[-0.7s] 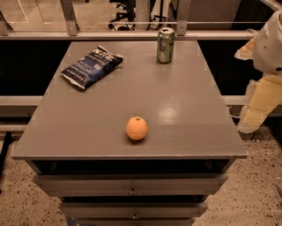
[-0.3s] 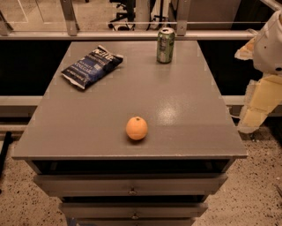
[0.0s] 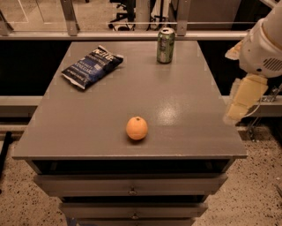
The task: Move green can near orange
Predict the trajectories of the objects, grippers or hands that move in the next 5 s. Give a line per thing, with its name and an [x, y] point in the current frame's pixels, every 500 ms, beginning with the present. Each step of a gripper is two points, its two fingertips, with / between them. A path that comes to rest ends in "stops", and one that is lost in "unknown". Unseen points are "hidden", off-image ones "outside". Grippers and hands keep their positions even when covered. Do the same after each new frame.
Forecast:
green can: [166, 45] [166, 45] [166, 45] [166, 45] [166, 45] [166, 45] [166, 45] [166, 45] [167, 45] [170, 49] [175, 61]
robot gripper: [229, 121]/[226, 55] [215, 112]/[217, 54] [200, 97]/[210, 45] [188, 77]/[206, 32] [176, 58]/[198, 20] [164, 51]/[182, 26] [155, 48]/[168, 30] [152, 47]/[164, 32] [155, 45]/[166, 34] [160, 48]/[171, 37] [167, 61]/[176, 46]

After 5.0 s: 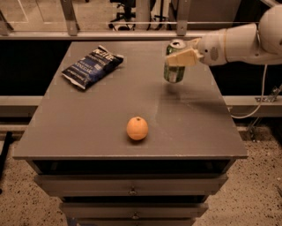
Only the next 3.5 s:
green can: [175, 61] [175, 72] [175, 84] [169, 90] [163, 96] [160, 99] [157, 102] [156, 104]
robot gripper: [167, 61]/[176, 46] [167, 72]/[177, 57] [168, 84]/[178, 68] [161, 91]/[171, 72] [155, 99]/[164, 75] [160, 106]/[167, 73] [165, 113]/[171, 71] [168, 118]/[173, 70]

